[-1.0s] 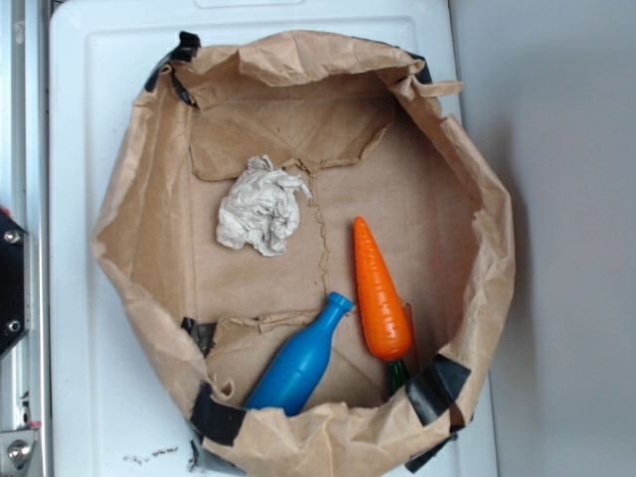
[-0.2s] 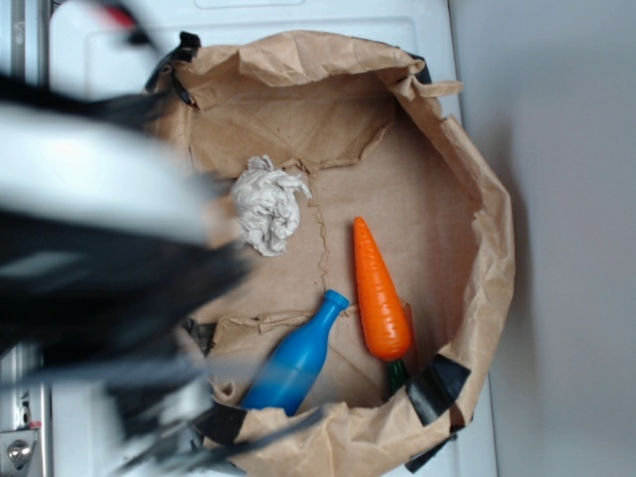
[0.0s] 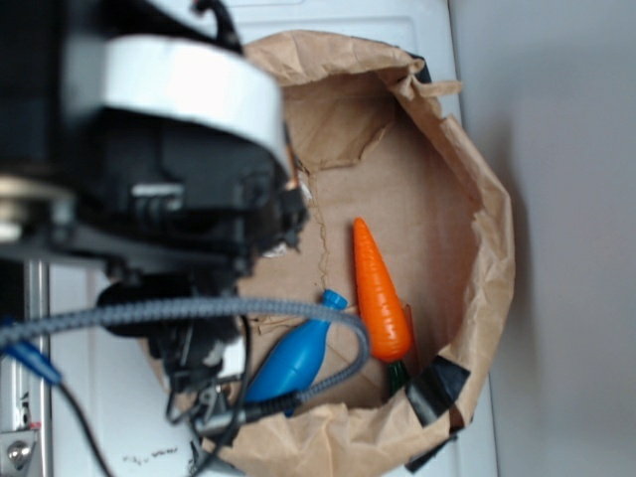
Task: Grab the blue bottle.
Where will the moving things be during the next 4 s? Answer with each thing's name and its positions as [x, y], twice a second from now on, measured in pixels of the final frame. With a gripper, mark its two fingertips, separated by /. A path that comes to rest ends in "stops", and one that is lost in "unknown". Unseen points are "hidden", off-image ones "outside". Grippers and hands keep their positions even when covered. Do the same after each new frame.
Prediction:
black robot gripper: [263, 199]/[263, 278] [288, 190]/[288, 270] [320, 211]/[320, 286] [322, 219]/[325, 291] [325, 227]/[330, 296] [330, 238]/[337, 304] [336, 251]/[346, 315] [342, 264]/[355, 326] [362, 272]/[380, 330]

